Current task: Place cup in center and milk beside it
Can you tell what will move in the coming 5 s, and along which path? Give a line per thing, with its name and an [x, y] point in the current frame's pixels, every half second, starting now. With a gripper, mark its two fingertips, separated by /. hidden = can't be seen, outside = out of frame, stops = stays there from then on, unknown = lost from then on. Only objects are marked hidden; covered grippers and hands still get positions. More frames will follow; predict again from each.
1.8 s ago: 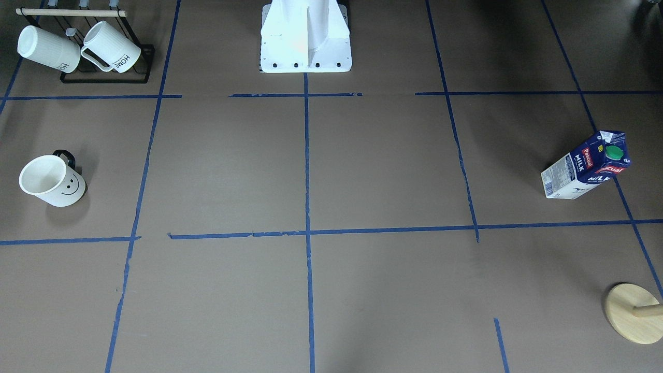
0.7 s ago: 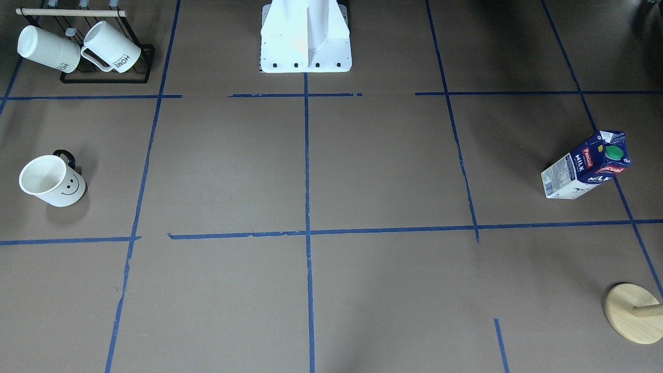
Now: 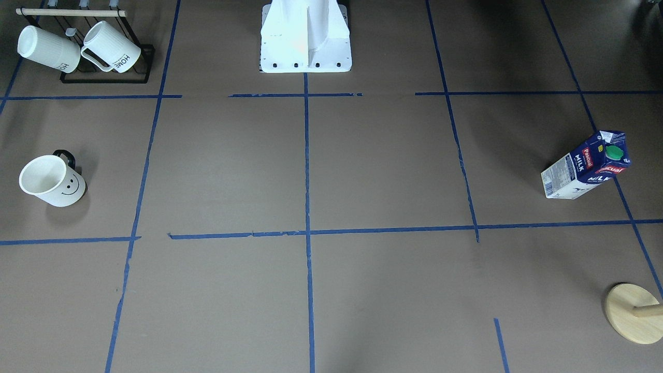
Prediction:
white smiley mug: [53, 179] [53, 179] [53, 179] [53, 179] [53, 179] [53, 179] [53, 179] [48, 179] [54, 179] [117, 175] [187, 181]
robot's right gripper: outside outside outside [1, 181]/outside [32, 179]/outside [51, 178]/[12, 178] [52, 181]/[21, 181] [30, 181]/[27, 181] [24, 177]/[22, 177] [98, 171]/[95, 171] [220, 171]/[218, 171]

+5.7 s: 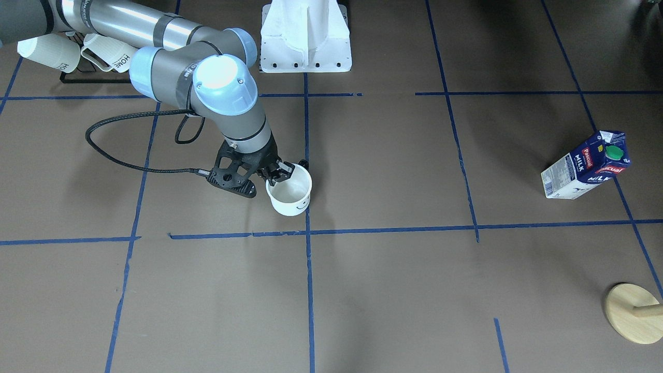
robot's left gripper: outside outside outside outside outside outside/[642, 133] [651, 142]/[614, 142] [630, 145]/[594, 145] [621, 149]/[586, 149] [617, 150]/[587, 151] [608, 151]/[593, 151]
robot's right gripper: [272, 182]/[270, 181] [276, 179]/[273, 178] [285, 182]/[262, 175] [276, 187]/[238, 176] [227, 185]/[187, 177] [174, 171]/[128, 167] [165, 167]/[119, 164] [164, 168]/[118, 165] [162, 168]/[116, 165] stops

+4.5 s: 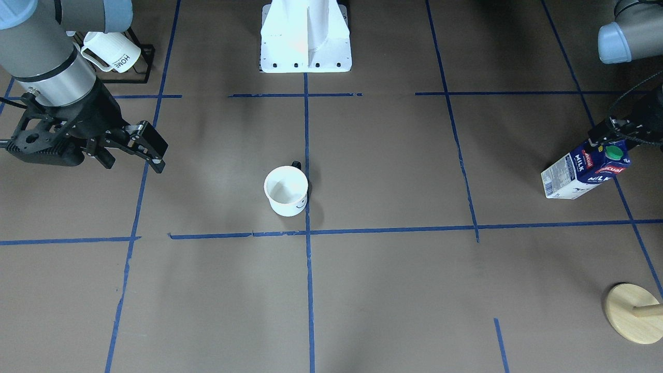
blue and white milk carton: [585, 166] [574, 160] [563, 154] [538, 151] [456, 159] [375, 167] [341, 173] [329, 177] stops
robot's left gripper: [618, 150]/[587, 150] [608, 151]/[593, 151] [600, 136]/[584, 136] [523, 130]/[505, 131] [427, 145]/[410, 146] [368, 158]/[351, 159] [344, 161]/[326, 162] [334, 168]/[317, 169] [346, 164]/[306, 167] [350, 160]/[307, 163] [406, 138]/[360, 138]
robot's right gripper: [161, 169]/[115, 165] [158, 169]/[112, 165] [126, 165]/[79, 163] [44, 154]/outside [18, 151]/outside [17, 152]/outside stops

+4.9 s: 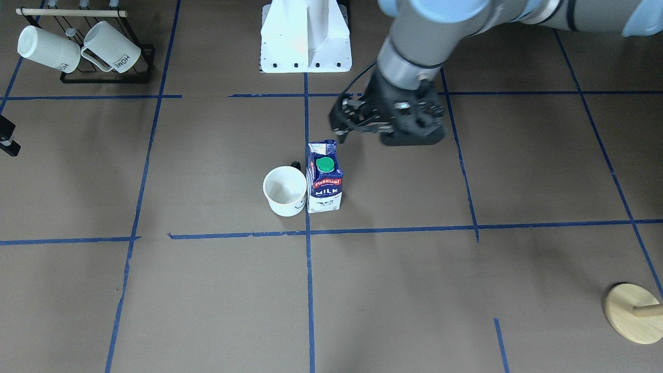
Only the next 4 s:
robot's left gripper: [384, 141]/[338, 142] [509, 146]/[464, 141] [640, 138]/[597, 132] outside/[653, 127] outside outside stops
robot's right gripper: [16, 152]/outside outside outside outside stops

